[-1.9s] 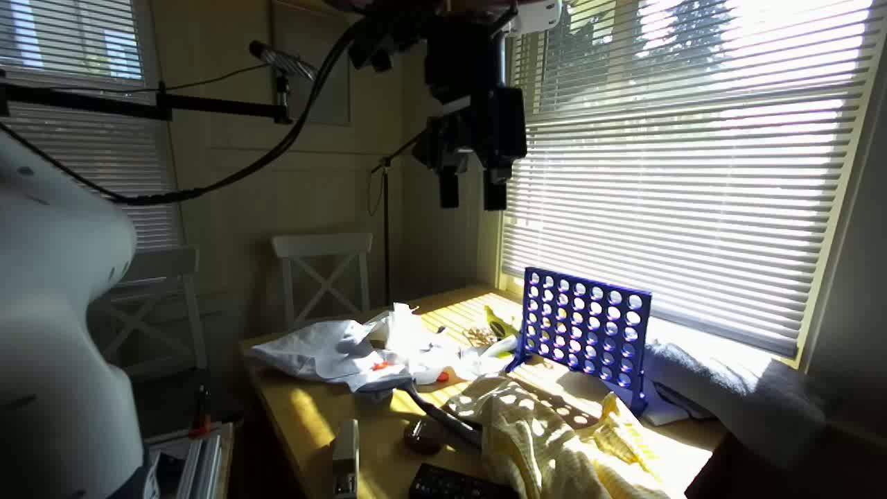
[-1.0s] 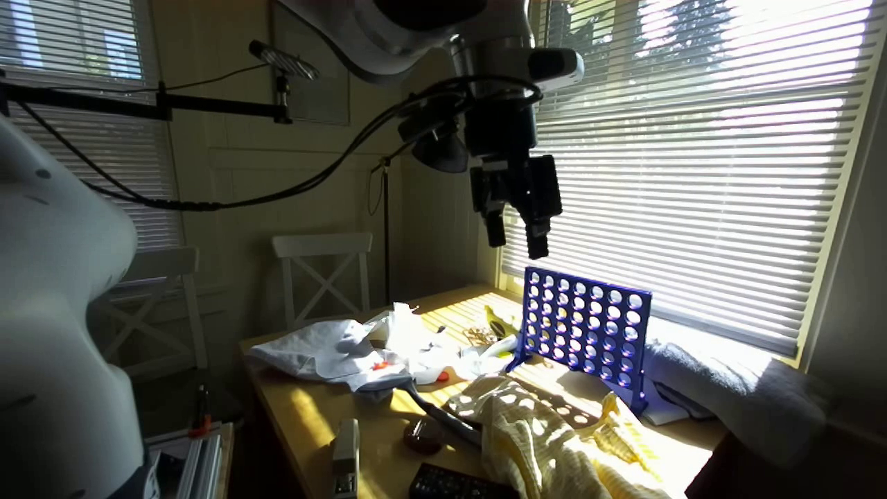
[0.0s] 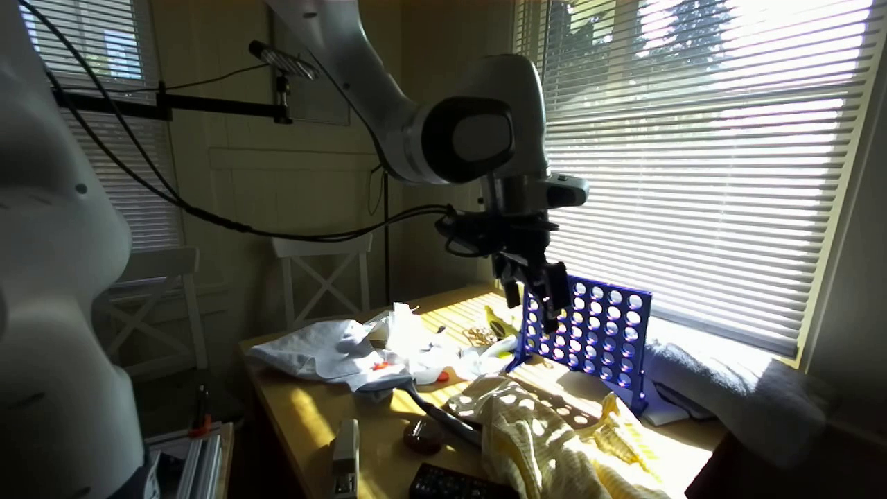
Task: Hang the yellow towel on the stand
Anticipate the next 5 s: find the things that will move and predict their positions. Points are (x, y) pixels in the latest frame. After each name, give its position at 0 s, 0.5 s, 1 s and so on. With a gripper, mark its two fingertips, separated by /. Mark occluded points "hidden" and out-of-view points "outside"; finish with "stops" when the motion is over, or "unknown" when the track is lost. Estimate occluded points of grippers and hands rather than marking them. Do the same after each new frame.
gripper: (550, 331)/(516, 308) (540, 346)/(522, 320) (526, 372)/(517, 341) (528, 389)/(521, 356) (528, 384)/(528, 349) (488, 403)/(496, 369) (496, 426)/(501, 389) (507, 429)/(508, 403) (511, 400)/(511, 395) (513, 370)/(513, 365) (490, 394)/(489, 371)

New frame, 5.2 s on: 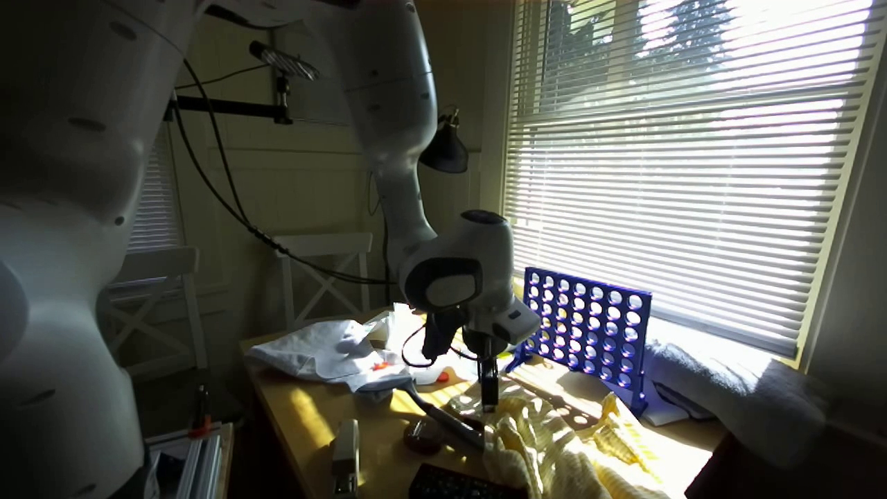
yellow striped towel: (565, 450) (565, 450) (565, 450) (567, 449) (571, 443) (579, 430) (607, 409) (639, 386) (640, 348) (626, 302) (628, 273)
gripper: (489, 410)/(486, 379) (489, 430)/(485, 394) (493, 431)/(490, 412) (497, 416)/(496, 414) (502, 376)/(502, 373) (520, 341)/(520, 339) (559, 301)/(558, 300) (585, 238)/(584, 237) (605, 165)/(603, 164) (621, 86)/(619, 86) (623, 56)/(622, 56)

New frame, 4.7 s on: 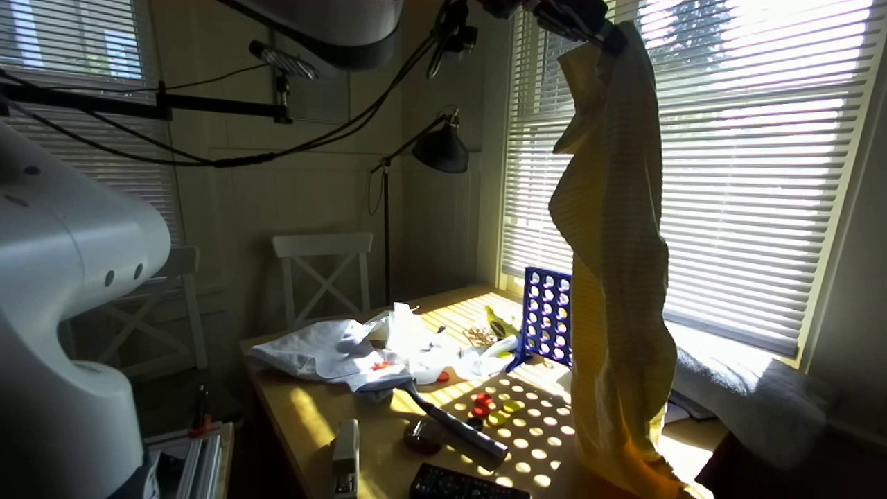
yellow striped towel: (619, 280) (636, 267) (653, 253) (673, 242) (706, 242) (739, 241) (741, 241) (736, 243) (734, 247) (747, 248) (760, 249)
gripper: (625, 46)/(623, 47) (623, 56)/(622, 57) (636, 42)/(634, 43) outside outside outside outside outside outside outside outside

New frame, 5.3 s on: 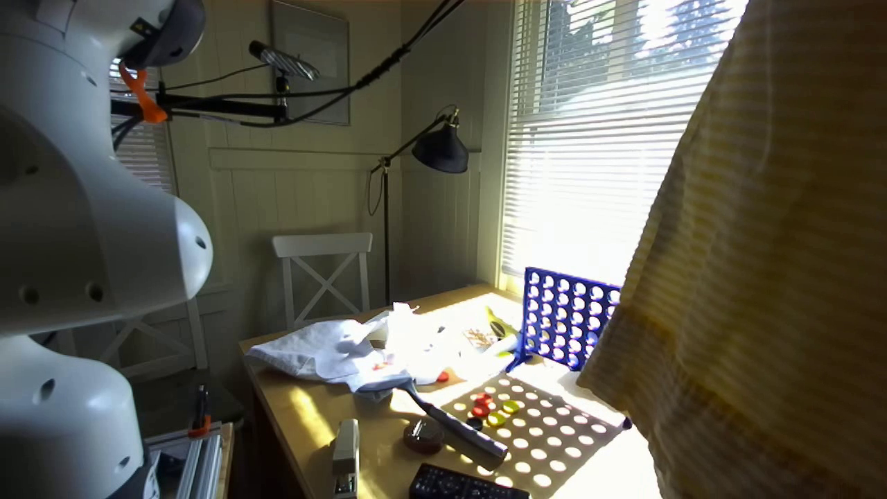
yellow striped towel: (769, 249) (770, 252) (789, 258) (806, 262) (799, 254) (802, 256) (820, 265) (826, 270) (822, 272) (820, 276) (825, 279)

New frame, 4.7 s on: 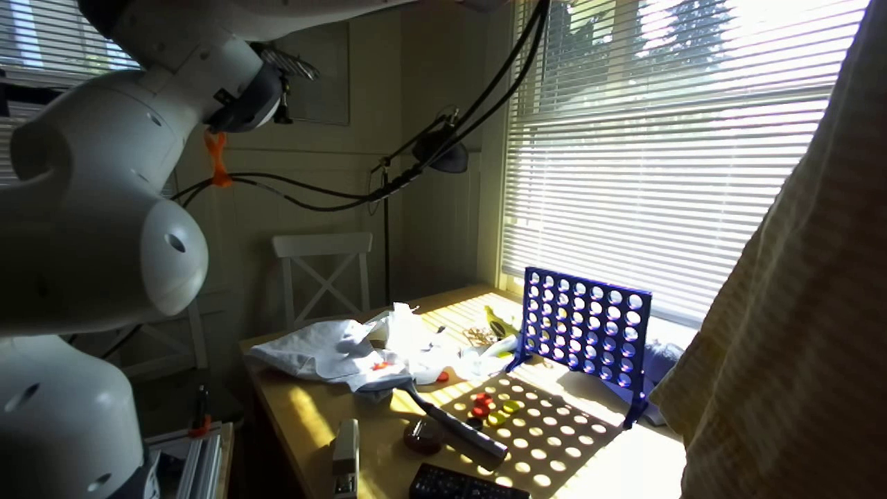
yellow striped towel: (820, 277) (830, 281) (834, 286) (838, 290) (844, 296) (850, 302) (849, 301) (852, 297) (858, 295) stops

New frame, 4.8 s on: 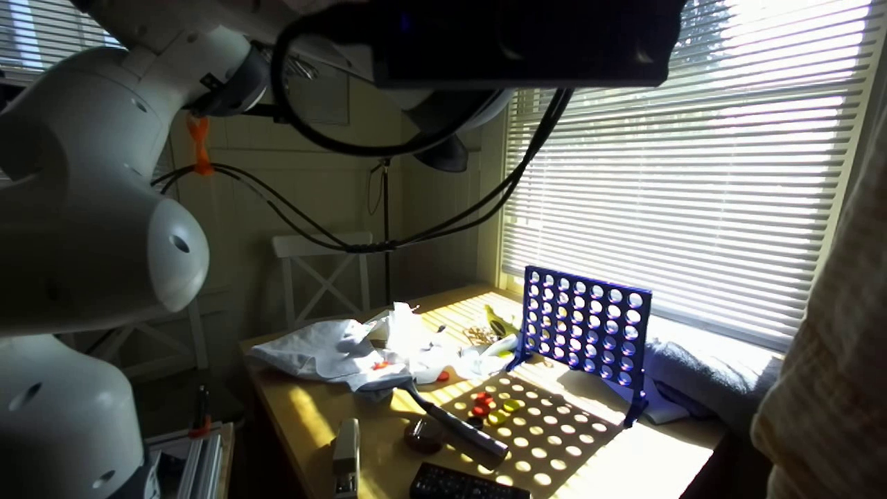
gripper: outside outside outside outside outside outside outside (749, 77)/(768, 72) (668, 147)/(697, 141) (606, 186)/(642, 179) (564, 216)/(600, 208)

